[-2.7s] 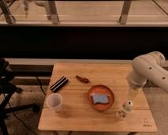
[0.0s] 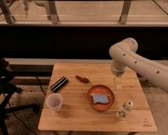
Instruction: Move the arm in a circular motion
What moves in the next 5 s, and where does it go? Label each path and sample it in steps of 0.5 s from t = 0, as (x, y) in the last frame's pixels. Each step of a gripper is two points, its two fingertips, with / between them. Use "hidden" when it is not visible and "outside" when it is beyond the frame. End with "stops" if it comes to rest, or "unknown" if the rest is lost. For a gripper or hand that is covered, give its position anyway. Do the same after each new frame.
robot's right gripper: (117, 88)/(111, 67) (115, 86)/(108, 65) (111, 87)/(103, 66) (110, 88)/(103, 67) (108, 88)/(100, 68) (107, 84)/(100, 68) (104, 77)/(98, 62) (110, 72)/(106, 57) (118, 70)/(115, 56) (130, 76)/(129, 61) (139, 86)/(139, 69)

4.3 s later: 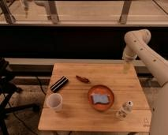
robot's right gripper: (124, 72)/(123, 58) (137, 82)/(136, 66) (142, 91)/(141, 74) (149, 100)/(148, 80) (148, 109)/(147, 87) (137, 113)/(135, 89) (120, 108)/(117, 85) (108, 93)/(102, 74) (103, 81)/(96, 65) (106, 73)/(100, 59) (119, 73)/(115, 59)

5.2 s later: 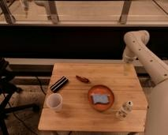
robot's right gripper: (125, 74)/(123, 61) (137, 79)/(136, 65) (144, 90)/(144, 73) (156, 109)/(156, 87) (154, 120)/(152, 95) (132, 115)/(128, 90) (115, 105)/(108, 83) (109, 91)/(101, 72) (108, 78)/(101, 61) (113, 71)/(109, 55) (121, 72)/(119, 57)

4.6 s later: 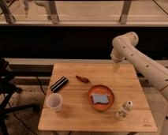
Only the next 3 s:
robot's right gripper: (114, 71)/(111, 55) (123, 73)/(122, 57) (136, 81)/(136, 64) (145, 95)/(144, 75) (147, 109)/(143, 86) (135, 112)/(129, 88) (118, 108)/(109, 86)

